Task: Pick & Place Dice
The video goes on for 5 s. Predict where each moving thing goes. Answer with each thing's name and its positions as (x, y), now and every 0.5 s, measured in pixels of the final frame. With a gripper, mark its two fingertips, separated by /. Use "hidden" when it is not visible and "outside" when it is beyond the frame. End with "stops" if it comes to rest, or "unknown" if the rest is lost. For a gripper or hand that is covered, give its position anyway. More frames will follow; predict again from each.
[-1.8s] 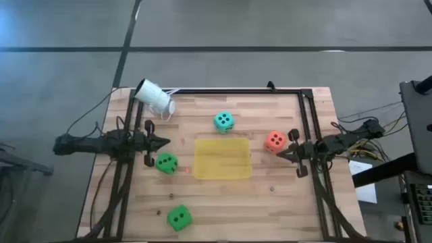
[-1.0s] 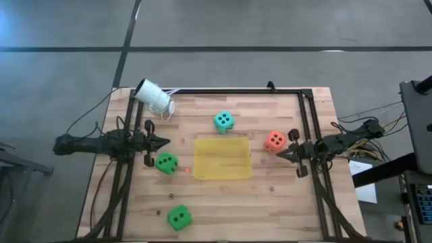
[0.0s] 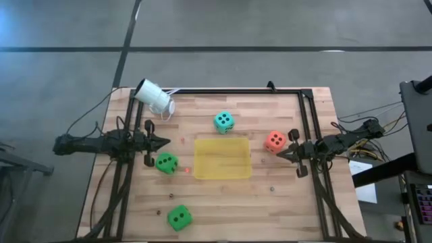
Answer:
robot's left gripper: (170, 141)/(170, 142) (170, 141)/(170, 142) (170, 141)/(170, 142) (170, 141)/(170, 142) (170, 141)/(170, 142) (170, 141)/(170, 142) (170, 141)/(170, 142) (170, 141)/(170, 142) (170, 140)/(170, 141) (171, 131)/(171, 132) (171, 131)/(171, 132)
robot's right gripper: (276, 155)/(276, 155) (276, 155)/(276, 155) (276, 155)/(276, 155) (277, 154)/(277, 154) (283, 147)/(283, 147) (280, 139)/(280, 139) (291, 137)/(291, 137) (291, 144)/(291, 144) (286, 145)/(288, 141) (282, 142)/(287, 136) (282, 143)/(287, 137)

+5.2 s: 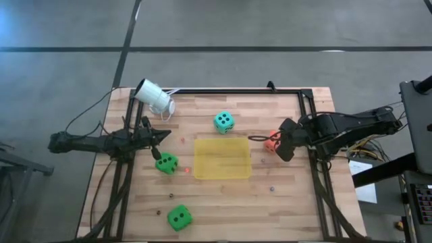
robot's right gripper: (281, 143)/(286, 136) (281, 143)/(286, 136) (278, 145)/(288, 132) (276, 146)/(286, 132) (272, 142)/(281, 128) (272, 144)/(281, 131) (273, 145)/(281, 133) (272, 147)/(280, 135) stops

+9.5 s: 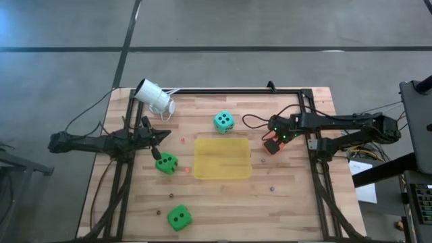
large red die: (273, 144) (272, 143) (272, 142) (271, 140) (261, 138) (251, 141) (240, 143) (236, 145) (237, 148) (239, 150) (240, 152)
robot's left gripper: (171, 131)/(171, 132) (171, 131)/(171, 132) (171, 131)/(171, 132) (171, 131)/(171, 132) (171, 131)/(171, 132) (171, 131)/(171, 132) (171, 131)/(171, 132) (171, 131)/(171, 132) (173, 148)/(173, 149) stops
robot's right gripper: (268, 148)/(278, 139) (269, 148)/(278, 139) (269, 147)/(277, 138) (266, 143)/(274, 134) (258, 144)/(262, 131) (249, 147)/(250, 132) (240, 150)/(238, 135) (237, 154)/(236, 139) (237, 154)/(235, 139) (239, 157)/(237, 143) (240, 160)/(238, 146)

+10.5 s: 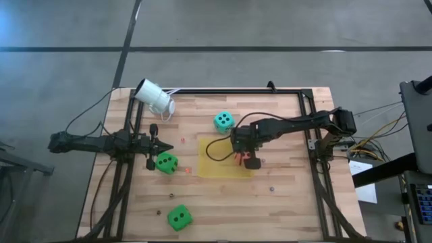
robot's left gripper: (173, 148)/(173, 148) (173, 148)/(173, 148) (173, 148)/(173, 148) (173, 148)/(173, 148) (173, 145)/(173, 145) (180, 143)/(180, 144) (200, 147)/(200, 148) (214, 151)/(214, 151) (229, 154)/(229, 154) (235, 153)/(235, 153) (238, 152)/(238, 153)

